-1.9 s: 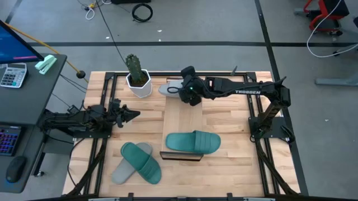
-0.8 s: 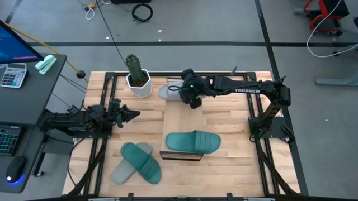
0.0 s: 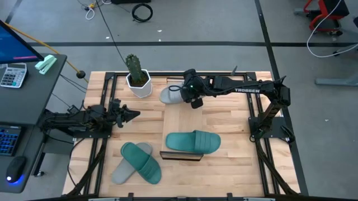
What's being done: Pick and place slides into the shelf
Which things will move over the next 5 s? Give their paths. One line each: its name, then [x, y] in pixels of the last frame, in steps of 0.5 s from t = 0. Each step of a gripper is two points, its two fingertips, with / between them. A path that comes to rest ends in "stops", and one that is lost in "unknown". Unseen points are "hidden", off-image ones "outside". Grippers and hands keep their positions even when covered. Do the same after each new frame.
robot's left gripper: [139, 113]/[139, 113] [139, 113]/[139, 113] [139, 113]/[139, 114] [136, 116]/[135, 117] [134, 124]/[134, 124] [131, 146]/[131, 146] [133, 150]/[134, 151] [137, 140]/[138, 141] [125, 141]/[125, 142] [122, 138]/[122, 139] [121, 137]/[124, 140]
robot's right gripper: [185, 91]/[183, 86] [184, 87]/[183, 82] [189, 77]/[189, 73] [203, 72]/[205, 67] [204, 78]/[205, 73] [208, 89]/[209, 84] [207, 94]/[208, 89] [207, 94]/[208, 89] [206, 101]/[206, 96] [201, 108]/[201, 103] [201, 107]/[201, 102]

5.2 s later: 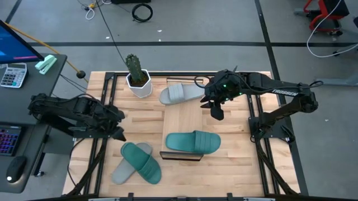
teal slide sandal: [141, 163] [141, 163] [141, 163] [141, 164] [142, 166] [145, 168] [156, 150] [168, 127] [180, 118] [190, 116] [194, 115]
robot's left gripper: [122, 137]/[126, 140] [124, 141]/[130, 146] [129, 149]/[134, 155] [130, 153]/[132, 155] [131, 154]/[132, 156] [131, 156]/[132, 157] [138, 141]/[138, 141] [147, 121]/[147, 121] [163, 119]/[163, 119] [172, 118]/[172, 118] [175, 116]/[176, 116]
robot's right gripper: [201, 107]/[201, 102] [201, 107]/[201, 102] [201, 107]/[201, 102] [201, 107]/[201, 102] [201, 108]/[201, 103] [204, 109]/[204, 104] [206, 109]/[206, 105] [217, 103]/[217, 99] [223, 100]/[224, 96] stops

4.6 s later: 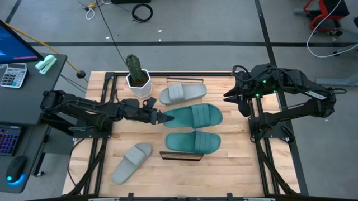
robot's left gripper: [173, 117]/[174, 117] [176, 115]/[176, 115] [177, 116]/[177, 116] [179, 117]/[179, 117] [175, 104]/[176, 104] [182, 114]/[183, 114] [183, 117]/[185, 117] [182, 117]/[183, 117] [180, 114]/[182, 115] [179, 116]/[181, 117] [178, 117]/[180, 117]

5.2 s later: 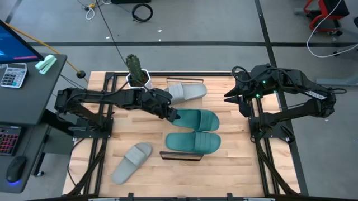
robot's left gripper: [178, 117]/[180, 117] [176, 119]/[178, 120] [175, 120]/[177, 120] [175, 122]/[177, 123] [175, 122]/[177, 123] [174, 122]/[178, 124] [174, 123]/[178, 125] [173, 124]/[178, 127] [170, 121]/[175, 123] [170, 120]/[175, 123] [173, 122]/[177, 124]

